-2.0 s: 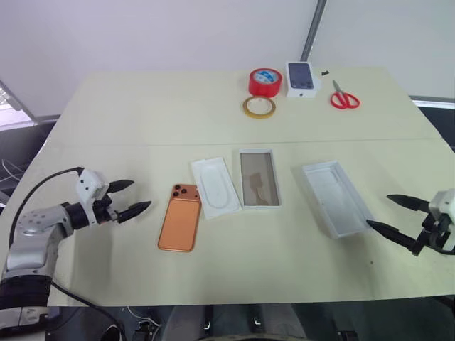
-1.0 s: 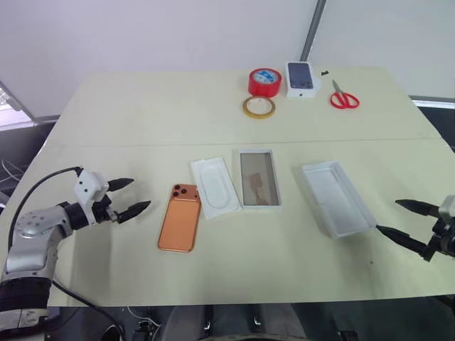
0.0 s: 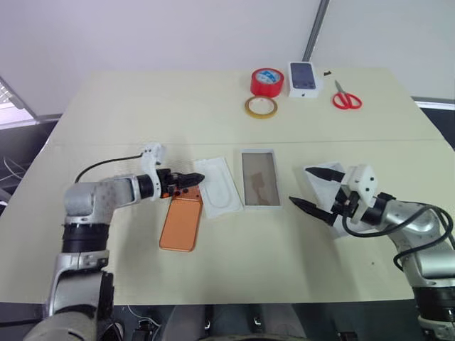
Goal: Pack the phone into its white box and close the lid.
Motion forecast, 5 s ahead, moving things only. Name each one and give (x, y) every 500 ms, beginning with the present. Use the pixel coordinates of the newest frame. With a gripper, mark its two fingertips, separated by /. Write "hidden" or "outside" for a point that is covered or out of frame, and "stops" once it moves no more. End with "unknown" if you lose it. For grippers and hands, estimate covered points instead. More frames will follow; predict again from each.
white insert tray: (218, 188) (219, 187) (220, 187) (217, 172) (220, 160) (238, 164) (250, 181) (254, 189) (257, 195) stops
white box base: (259, 179) (259, 179) (259, 179) (259, 179) (259, 182) (256, 195) stops
left gripper: (201, 178)/(205, 177) (203, 181)/(206, 180) (205, 184)/(208, 183) (202, 170)/(204, 168) (204, 159)/(207, 157) (221, 163)/(224, 161) (232, 175)/(235, 173) (225, 168)/(229, 165) (200, 159)/(212, 161) (178, 183)/(190, 193) (175, 185)/(186, 192)
right gripper: (305, 169)/(289, 198) (305, 168)/(288, 196) (304, 168)/(287, 195) (275, 185)/(267, 208) (254, 208)/(254, 218) (257, 220)/(257, 229) (288, 205)/(283, 228) (279, 190)/(274, 206) (257, 195)/(257, 197) (251, 202)/(251, 205) (247, 198)/(247, 200)

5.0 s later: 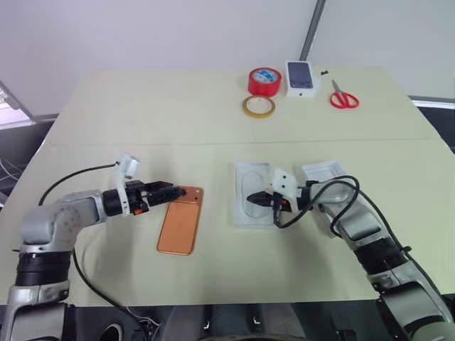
orange phone: (181, 220) (181, 220) (181, 220) (186, 218) (191, 217) (187, 215) (186, 216) (186, 215) (181, 196) (190, 194) (195, 193)
left gripper: (175, 185)/(186, 192) (163, 205)/(169, 200) (167, 211)/(176, 206) (172, 210)/(182, 205) (178, 210)/(188, 204) (188, 211)/(204, 206) (184, 212)/(191, 208) (184, 210)/(188, 207) (179, 193)/(182, 189) (188, 190)/(191, 187) (193, 189)/(197, 186)
right gripper: (247, 198)/(247, 200) (218, 189)/(218, 191) (209, 214)/(209, 216) (208, 210)/(208, 212) (207, 206)/(207, 208) (203, 207)/(203, 209) (203, 207)/(203, 209) (202, 206)/(202, 208) (219, 182)/(216, 198) (255, 222)/(255, 236) (259, 221)/(258, 235)

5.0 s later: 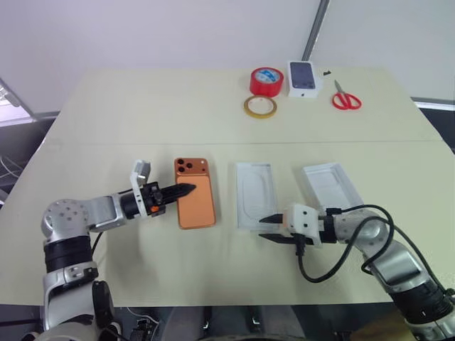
white insert tray: (257, 196) (251, 201) (247, 203) (247, 203) hidden hidden hidden hidden hidden hidden hidden
orange phone: (195, 193) (205, 185) (217, 183) (233, 192) (241, 199) (248, 205) (266, 203) (287, 200) stops
white box base: (257, 197) (251, 202) (247, 205) (248, 205) (248, 205) (249, 206) (267, 204) (287, 201) stops
white box lid with phone picture: (338, 199) (338, 199) (338, 199) (338, 199) (339, 200) (341, 201) (346, 203) (350, 204) (354, 201) (357, 199) (359, 197)
left gripper: (193, 189)/(197, 186) (203, 181)/(207, 178) (216, 179)/(219, 176) (229, 188)/(232, 186) (223, 196)/(225, 196) (217, 204)/(218, 206) (241, 199)/(243, 201) (264, 194)/(266, 196) (252, 185)/(257, 192) (240, 177)/(249, 187) (221, 168)/(237, 187)
right gripper: (259, 221)/(258, 235) (249, 227)/(249, 244) (255, 216)/(251, 245) (297, 184)/(288, 211) (287, 191)/(283, 205) (278, 198)/(278, 200) (288, 198)/(288, 200) (306, 195)/(306, 198) (317, 190)/(311, 199) (328, 185)/(316, 201) (345, 173)/(321, 198)

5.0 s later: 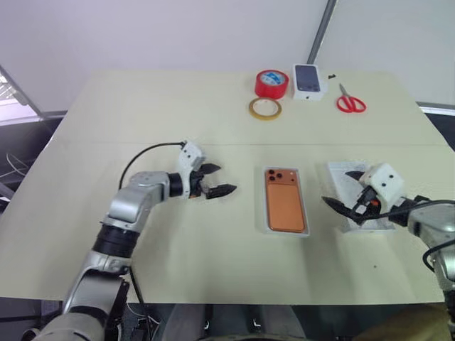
white box lid with phone picture: (359, 197) (359, 197) (360, 197) (356, 194) (339, 174) (292, 138) (255, 183) (250, 189) (256, 189) (287, 198) (289, 199)
left gripper: (221, 168)/(237, 187) (221, 170)/(227, 203) (223, 181)/(228, 216) (223, 182)/(230, 217) (225, 180)/(233, 214) (223, 175)/(233, 206) (221, 167)/(231, 192) (231, 184)/(233, 189) (247, 190)/(249, 192) (271, 186)/(272, 188) (248, 193)/(250, 195)
right gripper: (345, 173)/(321, 198) (346, 188)/(323, 205) (346, 199)/(323, 206) (331, 201)/(328, 203) (321, 183)/(319, 184) (282, 149)/(280, 145) (251, 194)/(249, 191) (246, 193)/(243, 190) (252, 186)/(250, 183) (320, 183)/(309, 185) (309, 182)/(308, 184)

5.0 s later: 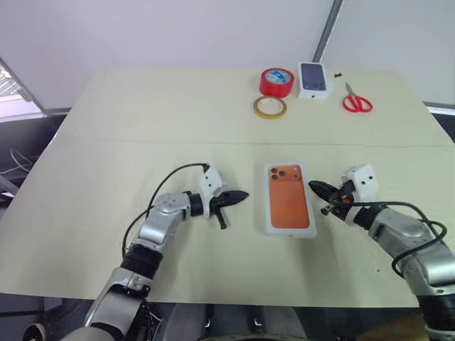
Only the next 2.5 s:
left gripper: (248, 193)/(250, 195) (264, 196)/(266, 198) (267, 192)/(268, 193) (273, 190)/(274, 192) (285, 190)/(286, 191) (247, 175)/(255, 190)
right gripper: (309, 182)/(308, 184) (310, 189)/(309, 191) (311, 190)/(311, 192) (312, 188)/(311, 190) (300, 195)/(300, 196) (315, 185)/(303, 199)

